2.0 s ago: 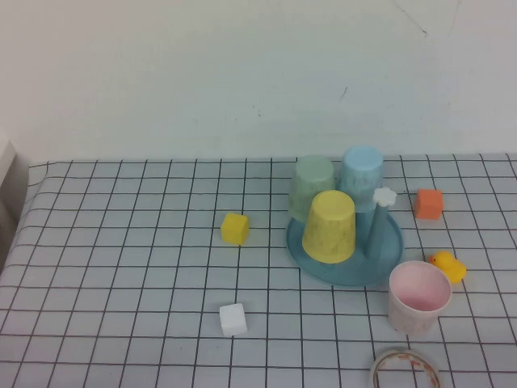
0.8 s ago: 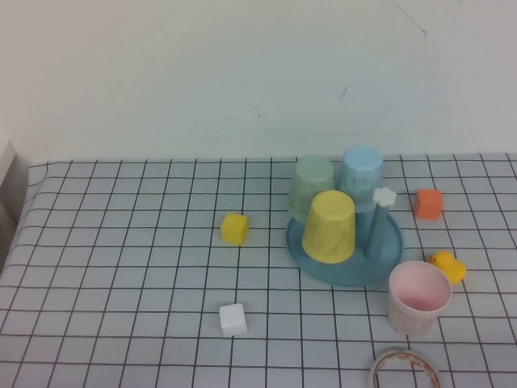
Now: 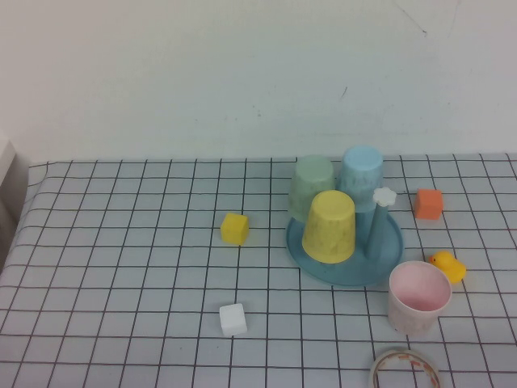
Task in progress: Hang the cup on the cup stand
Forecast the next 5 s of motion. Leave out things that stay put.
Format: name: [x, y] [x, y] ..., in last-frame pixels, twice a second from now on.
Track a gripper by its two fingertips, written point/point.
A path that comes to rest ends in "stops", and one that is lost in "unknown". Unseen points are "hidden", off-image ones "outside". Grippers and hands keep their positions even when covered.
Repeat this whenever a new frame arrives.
pink cup: [419, 297] [419, 297] [419, 297] [419, 297] [419, 297] [419, 298] [417, 298] [415, 299] [414, 271] [324, 249] [227, 229]
robot's left gripper: outside outside outside outside outside outside outside outside [7, 320]/[7, 320] [65, 272]/[65, 271] [83, 288]/[62, 248]
robot's right gripper: outside outside outside outside outside outside [436, 288]/[453, 273] [421, 295]/[432, 285] [429, 265]/[430, 264] [431, 89]/[432, 88] [278, 113]/[278, 111]

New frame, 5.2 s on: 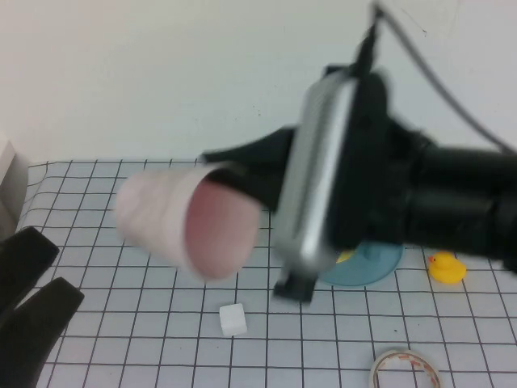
pink cup: [188, 221] [122, 237] [92, 261] [78, 281] [58, 331] [55, 299] [52, 280] [45, 276] [33, 265] [19, 251] [60, 141]
robot's left gripper: [76, 284]/[49, 237] [81, 287]/[47, 235] [72, 282]/[38, 229] [54, 272]/[18, 216] [44, 266]/[2, 208] [59, 274]/[11, 212] [57, 271]/[15, 214] [40, 260]/[6, 210] [20, 253]/outside outside [8, 61]/[69, 71]
robot's right gripper: [205, 171]/[205, 168] [136, 180]/[137, 177] [94, 214]/[95, 210] [80, 229]/[80, 225] [60, 264]/[60, 261] [63, 209]/[63, 206] [57, 220]/[58, 217] [59, 221]/[59, 217] [69, 232]/[82, 181] [178, 268]/[193, 217] [420, 253]/[421, 252]

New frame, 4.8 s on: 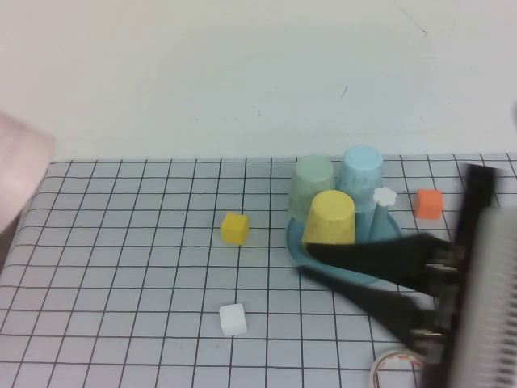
pink cup: [2, 166] [147, 105] [332, 116] [383, 136] [389, 161] [388, 187] [387, 197] [379, 211] [375, 220] stops
robot's left gripper: outside [136, 56]/[185, 85] [322, 75]/[367, 118] [387, 106]/[428, 132] [375, 136]/[415, 152] [380, 163]/[419, 180] [385, 177]/[423, 195] [373, 159]/[418, 179] [409, 42]/[432, 54] outside [129, 49]/[132, 51]
robot's right gripper: [301, 270]/[305, 258] outside outside stops

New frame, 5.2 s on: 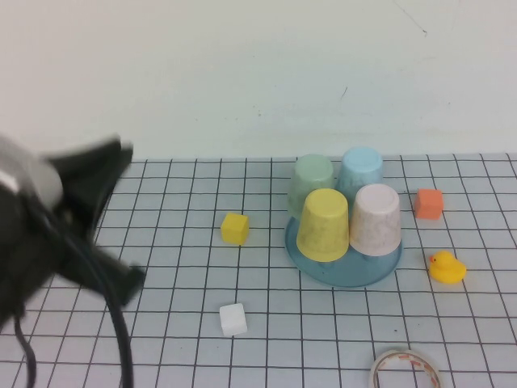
robot's left gripper: [124, 153]/[126, 154] [62, 271]/[64, 271] outside outside outside outside outside stops

